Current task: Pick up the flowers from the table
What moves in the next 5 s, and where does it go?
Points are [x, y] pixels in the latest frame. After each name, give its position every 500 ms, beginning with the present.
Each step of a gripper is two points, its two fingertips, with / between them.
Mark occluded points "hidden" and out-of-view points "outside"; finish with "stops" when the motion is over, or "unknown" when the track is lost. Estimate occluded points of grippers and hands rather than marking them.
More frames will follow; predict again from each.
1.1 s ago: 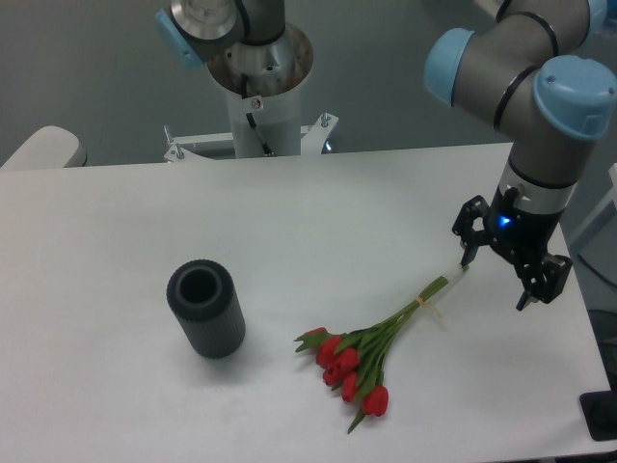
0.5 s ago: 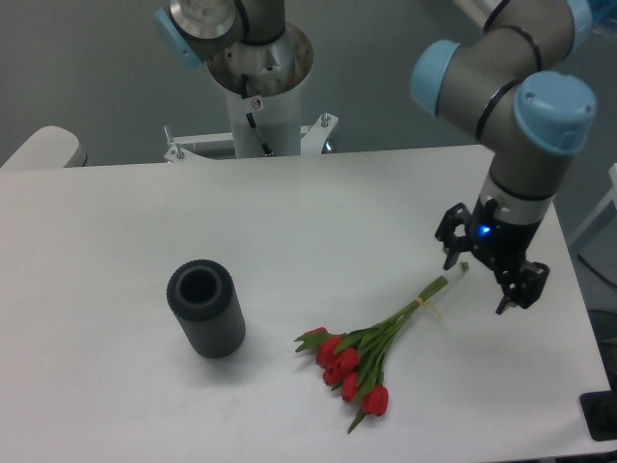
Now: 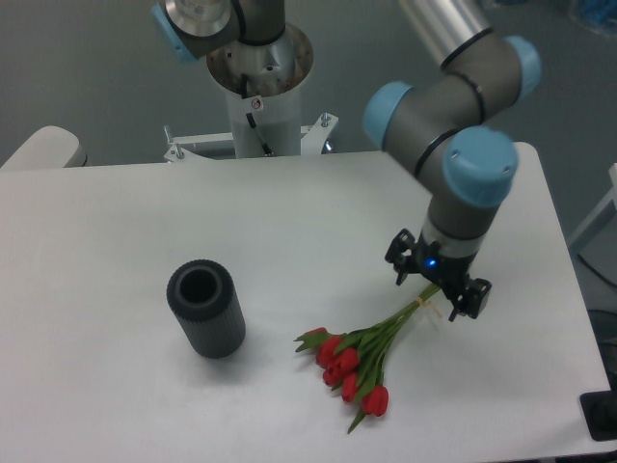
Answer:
red tulip bouquet: [368, 351] [368, 351] [368, 351] [368, 351] [368, 351] [368, 351] [366, 350] [363, 348] [360, 353] [347, 363] [334, 372]
gripper: [450, 314]/[401, 281] [428, 327]/[379, 303] [417, 334]/[371, 306] [396, 338]/[354, 309] [398, 346]/[356, 318] [395, 347]/[354, 319] [390, 348]/[357, 325] [381, 344]/[367, 334] [387, 343]/[375, 336] [382, 371]/[369, 362] [362, 371]/[346, 361]

